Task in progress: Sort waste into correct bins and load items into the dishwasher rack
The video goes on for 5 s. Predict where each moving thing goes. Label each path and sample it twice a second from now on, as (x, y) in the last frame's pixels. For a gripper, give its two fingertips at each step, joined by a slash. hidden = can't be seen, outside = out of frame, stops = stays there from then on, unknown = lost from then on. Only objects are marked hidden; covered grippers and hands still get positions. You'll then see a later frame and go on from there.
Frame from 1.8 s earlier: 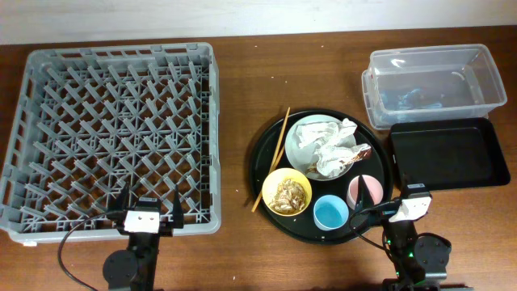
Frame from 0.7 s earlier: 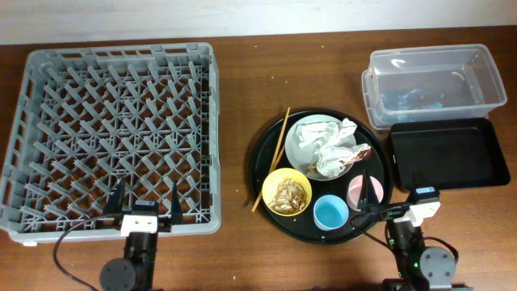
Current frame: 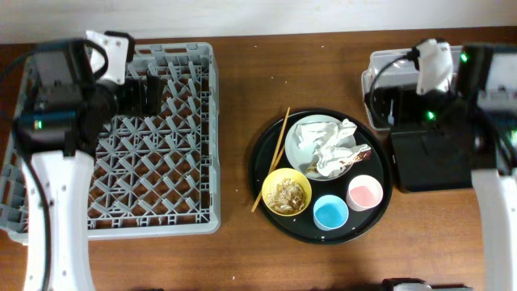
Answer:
crumpled white napkin: (329, 146) (329, 148) (324, 143) (351, 118) (407, 88) (403, 94) stops
gold foil wrapper: (339, 162) (339, 162) (337, 164) (334, 166) (334, 166) (333, 166) (334, 158) (334, 155) (404, 101) (429, 83) (431, 82)
robot's left gripper: (114, 77)/(161, 83) (139, 101)/(176, 103) stops
robot's right gripper: (366, 97)/(411, 89) (320, 119)/(355, 137) (321, 142)/(335, 149) (332, 106)/(332, 106) (405, 49)/(429, 67) (315, 161)/(334, 171) (327, 142)/(327, 142) (331, 151)/(342, 159) (408, 58)/(429, 74) (297, 131)/(323, 134) (262, 188)/(265, 188)

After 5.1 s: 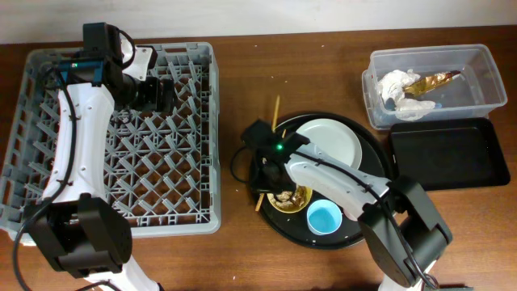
yellow bowl: (288, 190) (379, 124) (415, 130) (441, 136) (437, 134) (352, 144) (292, 164) (286, 184) (287, 188) (288, 188) (237, 108)
food scraps: (289, 195) (381, 129) (415, 151) (441, 168) stops
robot's left gripper: (138, 100)/(176, 101) (138, 100)/(176, 101) (138, 100)/(176, 101) (138, 100)/(176, 101) (138, 100)/(176, 101) (138, 100)/(176, 101) (138, 100)/(176, 101) (138, 100)/(176, 101) (228, 123)/(255, 131) (264, 178)/(273, 182) (258, 116)/(258, 116)
robot's right gripper: (265, 188)/(266, 188) (355, 117)/(356, 117) (426, 130)/(426, 130) (445, 134)/(445, 134) (442, 128)/(442, 128) (357, 112)/(358, 112) (271, 189)/(271, 189) (310, 171)/(324, 170) (357, 156)/(385, 160) stops

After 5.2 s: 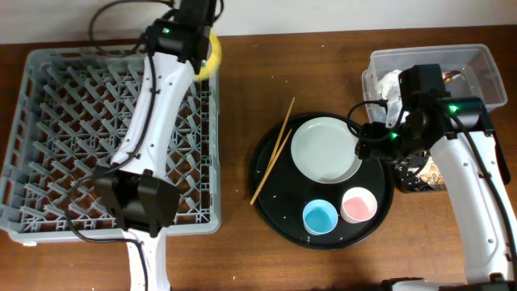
yellow bowl: (202, 55) (141, 53) (157, 58) (174, 64) (184, 68) (184, 68) (184, 68) (184, 68) (184, 68) (184, 68) hidden
pale grey plate: (326, 150) (326, 150) (326, 150) (326, 150) (328, 150) (318, 136) (229, 75) (113, 67) (136, 86) (142, 102) (148, 120)
robot's left gripper: (173, 49)/(173, 49) (133, 54)/(133, 54) (148, 64)/(154, 67) (215, 89)/(237, 97) (288, 147)/(301, 150) (301, 155)/(301, 155) (170, 46)/(170, 46) (94, 60)/(94, 60) (112, 70)/(112, 70) (118, 74)/(121, 75) (193, 82)/(219, 88)

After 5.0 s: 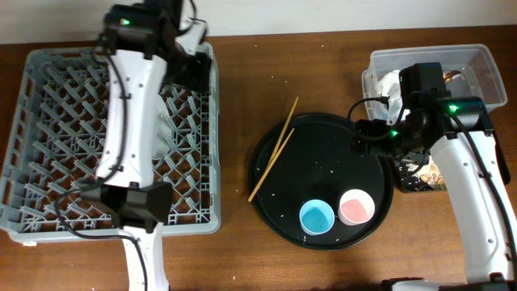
blue cup: (317, 217) (317, 217) (317, 217) (310, 198) (289, 142) (273, 104) (259, 101) (250, 108) (230, 108) (204, 105) hidden
robot's left gripper: (181, 78)/(208, 83) (229, 117)/(247, 124) (285, 184)/(305, 197) (237, 162)/(256, 164) (238, 143)/(259, 147) (252, 107)/(250, 127) (247, 102)/(247, 122) (250, 101)/(246, 127) (232, 93)/(231, 110) (174, 120)/(199, 126) (168, 129)/(207, 135)
robot's right gripper: (353, 146)/(395, 153) (354, 155)/(396, 161) (353, 151)/(394, 158) (305, 198)/(324, 190) (303, 165)/(303, 165) (286, 97)/(286, 97) (270, 95)/(270, 94) (256, 103)/(256, 103) (282, 95)/(292, 85) (311, 120)/(341, 126) (316, 131)/(347, 136)

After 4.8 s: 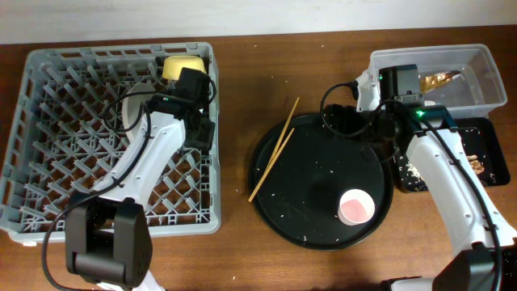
pink cup: (356, 207) (345, 179) (334, 151) (277, 113) (274, 106) (231, 92) (190, 105) (187, 105) (190, 102) stops
robot's left gripper: (172, 134)/(200, 140) (193, 105)/(232, 111) (225, 103)/(260, 109) (261, 94)/(268, 105) (278, 103)/(280, 111) (245, 94)/(259, 102) (173, 103)/(196, 110) (166, 99)/(202, 108) (160, 62)/(202, 70) (257, 129)/(285, 148) (281, 153)/(285, 157)
robot's right gripper: (313, 125)/(344, 130) (356, 189)/(392, 197) (350, 154)/(350, 154) (287, 101)/(287, 100) (277, 98)/(281, 94) (320, 86)/(334, 85) (322, 106)/(342, 109) (322, 106)/(343, 109) (324, 115)/(345, 119) (345, 123)/(376, 141) (346, 127)/(378, 145)

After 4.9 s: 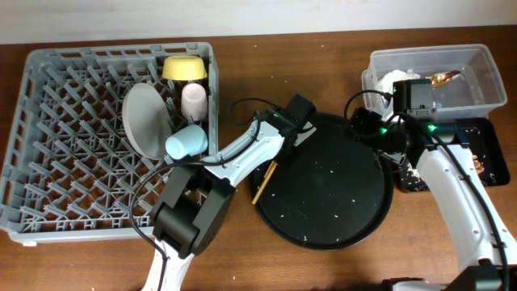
wooden chopstick: (284, 141) (287, 161) (183, 99) (170, 150) (167, 160) stops
wooden chopstick: (275, 167) (265, 181) (265, 181) (265, 181) (232, 173) (191, 162) (149, 152) hidden hidden hidden hidden
robot's left gripper: (276, 148)/(290, 162) (276, 170)/(276, 171) (185, 112)/(186, 112) (141, 160)/(171, 159) (260, 163)/(275, 177) (270, 180)/(270, 181) (152, 120)/(153, 121) (153, 82)/(200, 86) (149, 71)/(198, 75) stops
robot's right gripper: (346, 127)/(378, 144) (345, 129)/(379, 146) (345, 130)/(379, 146) (345, 130)/(379, 145) (345, 132)/(379, 147) (345, 135)/(380, 150) (345, 134)/(380, 148) (362, 132)/(404, 139) (413, 178)/(470, 179) (354, 181)/(395, 171) (354, 181)/(395, 171)

